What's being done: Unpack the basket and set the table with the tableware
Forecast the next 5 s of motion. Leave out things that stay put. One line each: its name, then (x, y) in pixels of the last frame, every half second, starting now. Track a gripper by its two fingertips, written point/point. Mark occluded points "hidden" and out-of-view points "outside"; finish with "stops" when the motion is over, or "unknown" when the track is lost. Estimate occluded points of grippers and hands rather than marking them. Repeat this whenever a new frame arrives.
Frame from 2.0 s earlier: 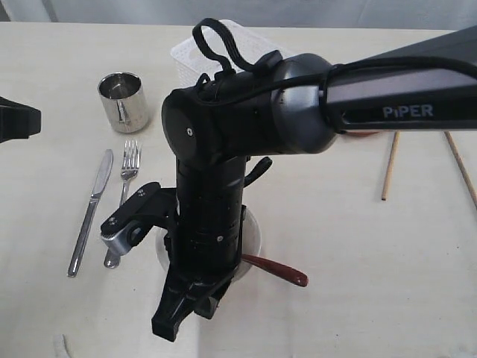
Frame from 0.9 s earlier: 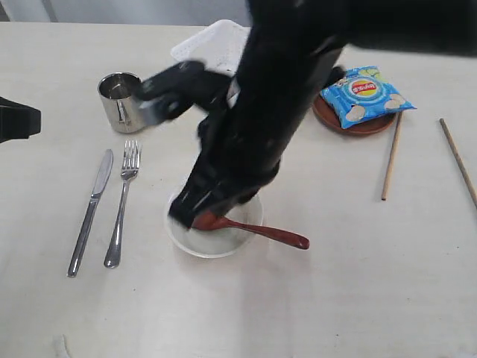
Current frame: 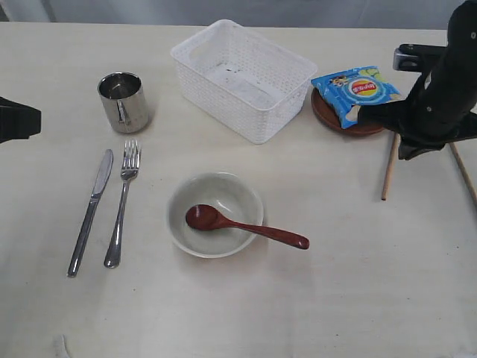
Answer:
wooden chopstick: (392, 155) (392, 155) (392, 155) (396, 158) (428, 180) (434, 161) (324, 161) (238, 207) (213, 222) (199, 228) (188, 232)
robot's right gripper: (404, 156)/(404, 156) (404, 156)/(408, 157) (386, 166)/(413, 174) (395, 169)/(399, 170) (428, 201)/(433, 202) (441, 180)/(447, 181) (326, 180)/(331, 180) (231, 228)/(236, 227) (217, 229)/(222, 227) (215, 235)/(232, 230) (198, 206)/(223, 201)

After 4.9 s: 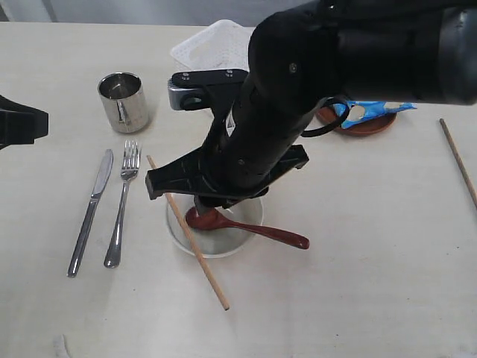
wooden chopstick: (461, 167) (461, 167) (461, 167) (461, 167) (467, 174) (447, 112) (346, 139) (235, 191) (225, 215) (214, 218) (205, 224)
robot's right gripper: (197, 209)/(222, 203) (318, 119)/(343, 116) (460, 152)/outside (469, 190)/outside (467, 198)/(475, 200) (472, 136)/(476, 136) (295, 133)/(299, 131) (235, 200)/(240, 198) (226, 227)/(230, 225) (217, 228)/(221, 226) (208, 232)/(231, 222)

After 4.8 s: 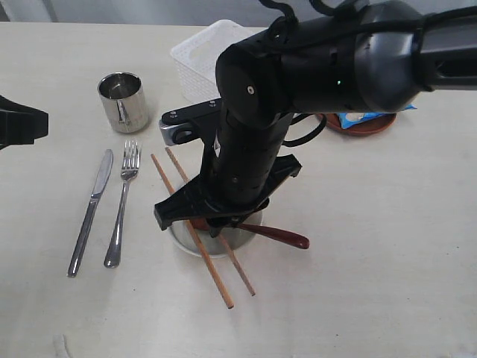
wooden chopstick: (210, 222) (198, 228) stops
white plastic basket: (243, 81) (243, 81) (243, 81) (243, 81) (243, 81) (243, 81) (245, 75) (256, 50) (267, 24) (309, 19) (476, 93)
robot's left gripper: (46, 127)/(46, 127) (46, 127)/(46, 127) (46, 127)/(46, 127) (46, 127)/(46, 127) (50, 135)/(51, 135) (50, 135)/(51, 135) (50, 134)/(51, 134) stops
robot's right gripper: (208, 232)/(230, 223) (193, 221)/(217, 212) (217, 146)/(217, 146) (297, 93)/(297, 93) (339, 81)/(339, 81) (290, 62)/(300, 60) (203, 67)/(231, 49) (207, 96)/(234, 77) (228, 97)/(229, 96) outside (467, 80)/(469, 80)

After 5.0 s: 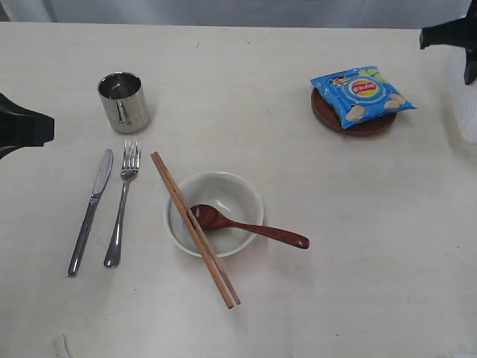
white plastic basket: (476, 93) (438, 90) (401, 88) (365, 87) (329, 87) (338, 85) (358, 82) stops
round brown plate: (353, 107) (332, 105) (306, 103) (270, 102) (234, 100) (227, 100) stops
blue bag of chips: (362, 95) (336, 93) (305, 91) (270, 90) (234, 89) (227, 89) stops
robot's left gripper: (51, 131)/(51, 131) (51, 131)/(51, 131) (51, 130)/(51, 130) (52, 130)/(52, 130) (52, 130)/(52, 130) (52, 130)/(52, 130) (52, 130)/(52, 130) (52, 130)/(52, 130) (52, 130)/(52, 130) (51, 128)/(51, 128) (43, 110)/(43, 110)
robot's right gripper: (467, 80)/(469, 80) (402, 102)/(403, 102) (343, 100)/(344, 100) (287, 98)/(289, 98) (272, 93)/(273, 93) (318, 86)/(319, 86) (309, 85)/(310, 85) (303, 85)/(309, 86) (293, 78)/(326, 80) (356, 5)/(357, 5) outside

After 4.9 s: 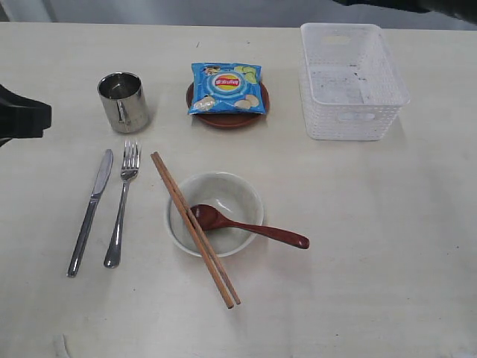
robot's left gripper: (48, 117)/(48, 117) outside outside outside outside outside outside outside outside stops

